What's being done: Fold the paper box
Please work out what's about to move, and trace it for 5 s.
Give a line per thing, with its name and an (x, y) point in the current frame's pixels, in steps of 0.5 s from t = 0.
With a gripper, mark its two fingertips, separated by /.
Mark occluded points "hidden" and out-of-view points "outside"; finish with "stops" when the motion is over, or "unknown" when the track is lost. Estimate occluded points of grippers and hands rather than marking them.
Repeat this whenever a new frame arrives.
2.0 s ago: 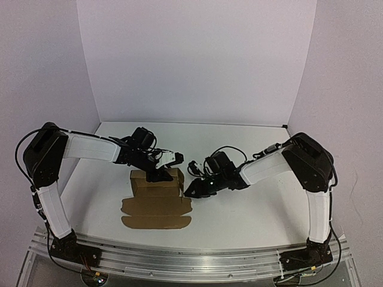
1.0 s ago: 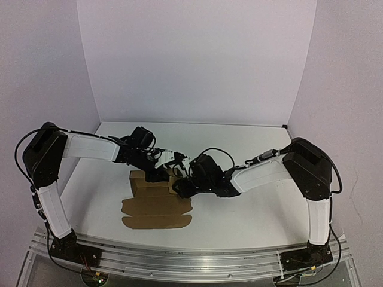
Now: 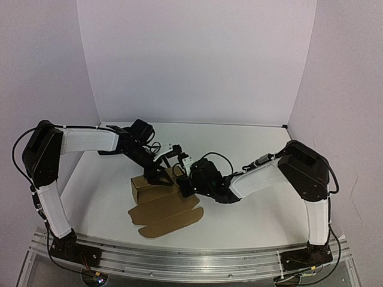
brown cardboard box: (165, 202) (184, 208) (206, 217) (201, 212) (196, 214) (191, 216) (191, 216) (191, 216) (189, 218) (183, 210) (178, 204)
robot's left gripper: (171, 171)/(172, 184) (163, 146)/(166, 156) (153, 145)/(157, 154) (152, 149)/(155, 158) (151, 152)/(154, 161) (151, 155)/(153, 165) (151, 156)/(152, 167) (150, 159)/(152, 170) (150, 161)/(152, 175) (147, 179)/(154, 192) (141, 179)/(144, 194)
robot's right gripper: (178, 180)/(180, 179) (195, 186)/(197, 185) (216, 198)/(218, 197) (210, 207)/(217, 200) (206, 203)/(207, 203) (188, 198)/(194, 182) (181, 170)/(197, 148) (211, 182)/(238, 184) (202, 190)/(206, 190) (175, 172)/(178, 169) (164, 171)/(174, 157)

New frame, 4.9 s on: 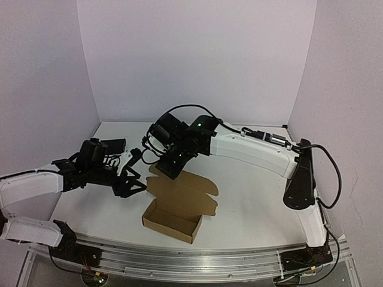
brown cardboard box: (178, 203) (177, 206) (177, 206) (176, 207) (175, 208) (171, 196) (171, 196) (171, 196) (171, 196) (170, 193) (169, 190)
robot's left gripper: (140, 177)/(146, 188) (153, 213)/(144, 232) (162, 225)/(157, 236) (164, 231)/(163, 233) (164, 234)/(164, 235) (163, 221)/(162, 225) (169, 200)/(163, 221) (126, 144)/(135, 162) (131, 171)/(136, 184) (138, 181)/(140, 189) (143, 182)/(143, 182)
robot's right gripper: (164, 172)/(173, 159) (200, 137)/(209, 135) (176, 199)/(182, 201) (166, 206)/(171, 208) (168, 210)/(174, 210) (208, 163)/(221, 166) (223, 180)/(235, 175) (207, 199)/(217, 188) (196, 199)/(205, 191) (198, 196)/(203, 192) (199, 192)/(200, 191)

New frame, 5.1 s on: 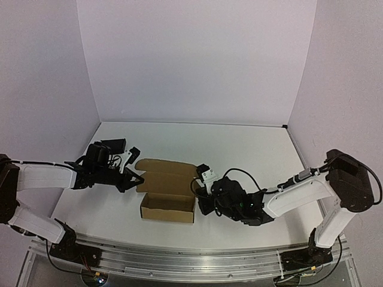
brown cardboard box: (169, 190) (166, 184) (163, 179) (167, 180) (170, 181) (174, 179) (175, 179) (175, 179) (175, 179) (174, 178) (172, 176)
robot's left gripper: (143, 180)/(143, 180) (140, 162)/(140, 162) (141, 172)/(141, 172) (143, 173)/(144, 173) (146, 175)/(146, 175) (144, 176)/(147, 177) (134, 171)/(148, 178) (122, 142)/(133, 155) (145, 155)/(145, 168) (149, 160)/(149, 161) (147, 151)/(147, 151)
robot's right gripper: (197, 191)/(198, 191) (182, 184)/(183, 183) (185, 176)/(186, 176) (188, 181)/(189, 181) (187, 186)/(199, 187) (188, 202)/(211, 193) (206, 181)/(225, 168) (203, 161)/(213, 147) (203, 163)/(207, 157) (203, 159)/(204, 158) (196, 161)/(197, 161)

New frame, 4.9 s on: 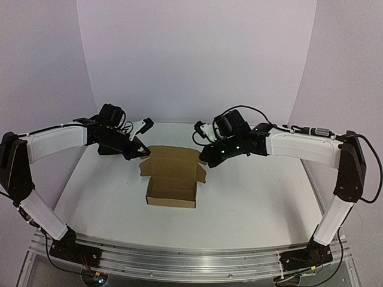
brown cardboard box: (172, 176) (172, 177) (178, 178) (173, 189) (175, 190) (174, 191) (172, 193) (171, 194) (168, 194) (169, 191) (175, 194)
robot's left gripper: (149, 153)/(149, 153) (150, 156)/(150, 156) (154, 157)/(154, 157) (155, 160)/(155, 160) (158, 159)/(158, 160) (159, 160)/(159, 160) (159, 161)/(159, 161) (159, 161)/(159, 161) (158, 160)/(159, 161) (153, 161)/(154, 162) (137, 137)/(139, 150)
robot's right gripper: (201, 158)/(201, 158) (195, 162)/(196, 162) (194, 155)/(200, 158) (183, 167)/(202, 146) (214, 201)/(220, 181) (203, 189)/(206, 176) (199, 192)/(201, 176) (197, 194)/(198, 177) (189, 193)/(190, 181) (193, 182)/(193, 181) (203, 182)/(203, 181)

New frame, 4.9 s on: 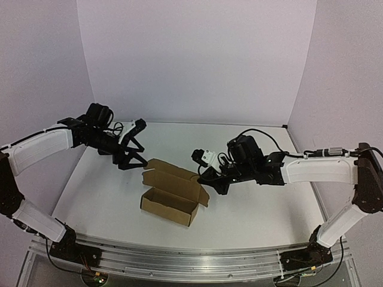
brown cardboard box: (174, 192) (177, 201) (178, 204) (181, 204) (182, 206) (180, 204) (177, 200) stops
robot's left gripper: (143, 150)/(147, 164) (143, 153)/(140, 165) (153, 174)/(147, 185) (156, 178)/(151, 190) (158, 179)/(151, 193) (160, 181)/(149, 198) (156, 165)/(144, 184) (152, 159)/(143, 178) (161, 169)/(151, 185) (162, 174)/(158, 181) (161, 175)/(160, 176)

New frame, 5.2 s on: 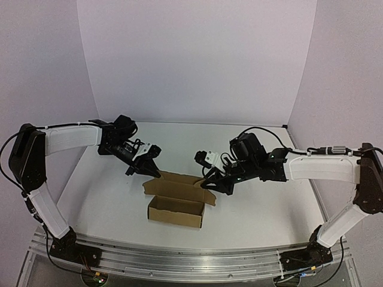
robot's left gripper: (161, 175)/(161, 176) (160, 175)/(160, 176) (157, 176)/(157, 176) (158, 167)/(152, 181) (146, 170)/(140, 186) (153, 178)/(147, 190) (159, 178)/(153, 192) (161, 182)/(161, 184) (161, 184)/(161, 185) stops
robot's right gripper: (202, 186)/(204, 180) (201, 187)/(201, 186) (199, 186)/(200, 185) (201, 187)/(202, 186) (202, 187)/(202, 187) (202, 187)/(202, 186) (202, 185)/(202, 184) (200, 183)/(201, 183) (202, 184)/(208, 170) (218, 194)/(222, 184) (200, 208)/(202, 195)

